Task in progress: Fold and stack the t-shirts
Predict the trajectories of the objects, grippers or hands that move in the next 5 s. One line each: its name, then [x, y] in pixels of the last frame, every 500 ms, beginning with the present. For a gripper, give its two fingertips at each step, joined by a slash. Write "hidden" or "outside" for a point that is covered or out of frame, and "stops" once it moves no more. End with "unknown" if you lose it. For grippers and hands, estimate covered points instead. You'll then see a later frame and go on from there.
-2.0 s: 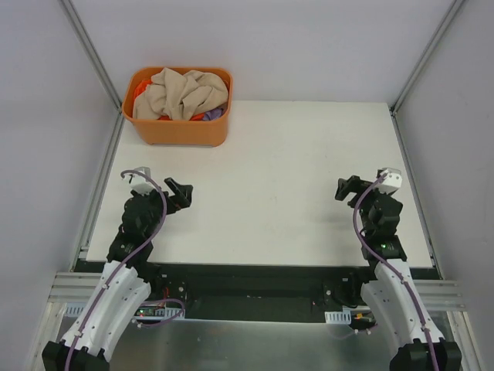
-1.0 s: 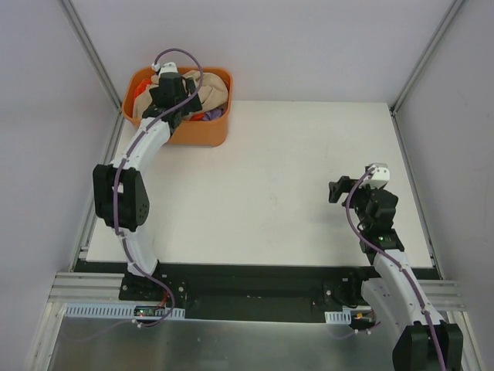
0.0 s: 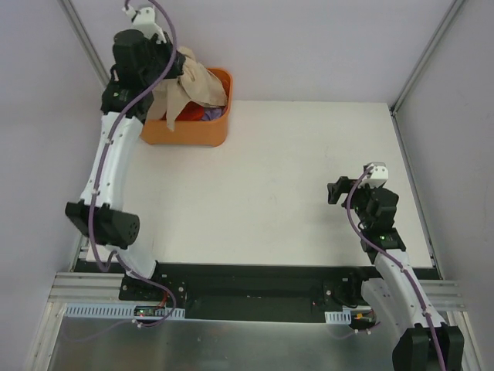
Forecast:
beige t-shirt: [185, 87] [241, 143] [268, 194] [266, 215] [266, 215] [266, 214] [264, 208] [264, 188] [272, 171] [287, 138] [295, 141]
robot's left gripper: [184, 56]/[185, 56] [229, 64]/[229, 65] [229, 135]/[232, 136] [179, 194]/[205, 187] [203, 186]/[216, 179] [213, 180]/[214, 180] [207, 170]/[207, 170] [170, 118]/[170, 118] [147, 85]/[148, 86] [216, 28]/[216, 28] [216, 75]/[217, 75]
robot's right gripper: [329, 184]/[354, 184] [334, 180]/[359, 181] [340, 180]/[365, 184] [324, 183]/[347, 188] [316, 195]/[337, 202] [306, 194]/[323, 199] [312, 182]/[312, 182] [350, 136]/[350, 136] [399, 108]/[399, 108] [387, 54]/[387, 54] [397, 122]/[397, 122]

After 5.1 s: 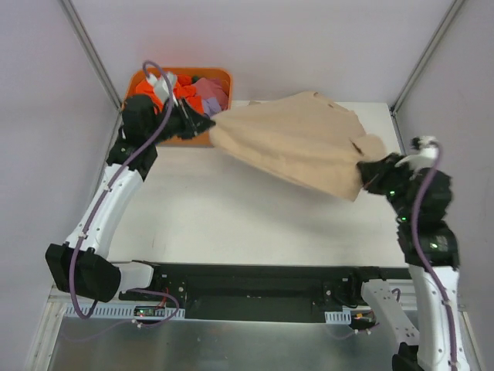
beige t-shirt: [297, 142] [277, 177] [272, 182] [268, 184] [258, 188] stops
robot's left gripper: [214, 120]/[215, 120] [179, 189]/[201, 178] [205, 200]/[228, 193] [199, 212]/[221, 202] [172, 183]/[191, 168] [178, 196]/[199, 183] [187, 209]/[209, 199] [184, 208]/[207, 198] stops
robot's right gripper: [358, 162]/[358, 162] [292, 231]/[306, 234] [300, 183]/[326, 187] [286, 201]/[309, 204] [247, 229]/[270, 223] [298, 201]/[323, 202] [312, 211]/[338, 214] [340, 239]/[365, 251] [344, 219]/[366, 237] [327, 233]/[345, 243] [335, 249]/[335, 249]

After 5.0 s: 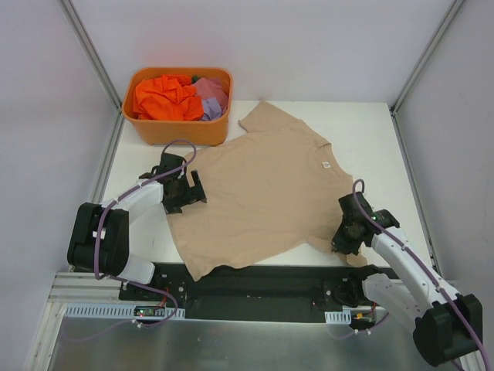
beige t-shirt: [260, 192] [261, 192] [261, 192] [267, 193] [282, 193] [282, 193] [289, 193] [303, 192] [322, 190] [331, 189] [331, 189]
orange laundry basket: [178, 106] [178, 106] [178, 106] [178, 106] [178, 106] [178, 106] [178, 106] [179, 105] [186, 104] [188, 105] [174, 105]
robot's left gripper: [182, 210]/[205, 200] [178, 209]/[202, 200] [179, 210]/[202, 200] [181, 198]/[205, 190] [178, 185]/[201, 177] [193, 196]/[217, 188] [200, 191]/[224, 184] [212, 182]/[235, 176] [228, 171]/[251, 166] [241, 168]/[263, 167] [197, 163]/[221, 160]
robot's right gripper: [334, 250]/[335, 250] [324, 230]/[350, 241] [280, 154]/[302, 159] [297, 153]/[317, 162] [311, 153]/[330, 163] [323, 174]/[345, 183] [315, 169]/[336, 177] [344, 175]/[364, 187] [358, 178]/[378, 191] [366, 171]/[387, 183] [368, 164]/[390, 176]

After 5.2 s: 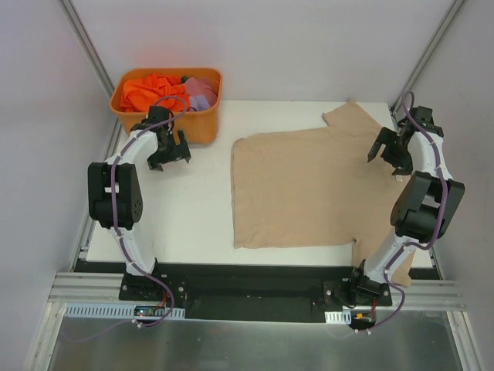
robot's left gripper: [164, 168]/[189, 160] [168, 172]/[192, 162] [225, 179]/[249, 177] [243, 177]/[266, 177] [225, 161]/[248, 160] [229, 163]/[253, 164] [217, 208]/[243, 210] [215, 240]/[230, 239] [232, 242]/[235, 242] [234, 237]/[234, 237] [233, 235]/[233, 235]
robot's right gripper: [370, 161]/[393, 173] [352, 168]/[376, 177] [328, 182]/[351, 188] [336, 188]/[359, 195] [322, 182]/[345, 188] [332, 175]/[356, 182] [359, 219]/[379, 238] [370, 229]/[382, 254] [370, 233]/[380, 259] [389, 237]/[398, 265] [378, 244]/[384, 267]

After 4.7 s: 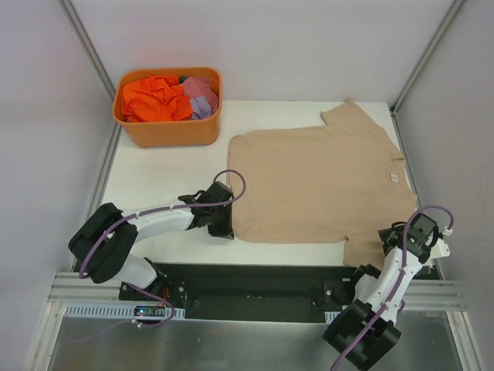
beige t-shirt: [327, 185] [330, 189] [334, 192] [325, 182] [314, 170] [306, 163] [313, 174] stops
robot's left gripper: [233, 236]/[234, 236] [232, 234]/[233, 234] [233, 230]/[234, 230] [229, 224]/[230, 224] [221, 221]/[221, 221] [218, 219]/[219, 219] [219, 220]/[220, 220] [220, 221]/[220, 221] [220, 221]/[221, 221] [219, 225]/[219, 225] [224, 212]/[225, 212]
robot's right gripper: [385, 242]/[393, 269] [380, 252]/[384, 264] [382, 255]/[384, 261] [369, 232]/[374, 240] [351, 198]/[358, 203] [341, 182]/[349, 186] [358, 220]/[381, 237] [359, 239]/[375, 259] [362, 252]/[365, 255] [368, 245]/[369, 245] [371, 229]/[371, 229]

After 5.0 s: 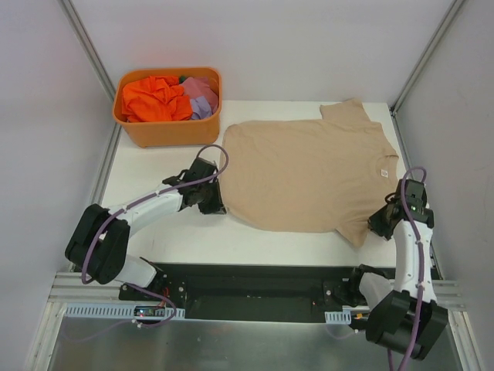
beige t-shirt: [315, 175] [315, 165] [313, 159] [312, 158] [312, 158] [312, 160] [305, 177] [298, 195] [293, 205] stops
robot's left gripper: [225, 211]/[225, 211] [225, 191]/[226, 191] [223, 184]/[224, 184] [206, 182]/[227, 174] [215, 180]/[237, 172] [226, 187]/[247, 180] [208, 225]/[230, 216] [202, 244]/[223, 233] [193, 241]/[216, 230] [186, 175]/[210, 165] [196, 167]/[212, 161]
robot's right gripper: [371, 227]/[371, 228] [370, 195]/[371, 195] [367, 179]/[367, 179] [360, 160]/[369, 168] [349, 173]/[370, 188] [341, 185]/[361, 200] [338, 210]/[357, 226] [335, 227]/[355, 244] [337, 217]/[358, 233] [339, 166]/[361, 176] [328, 149]/[350, 157]

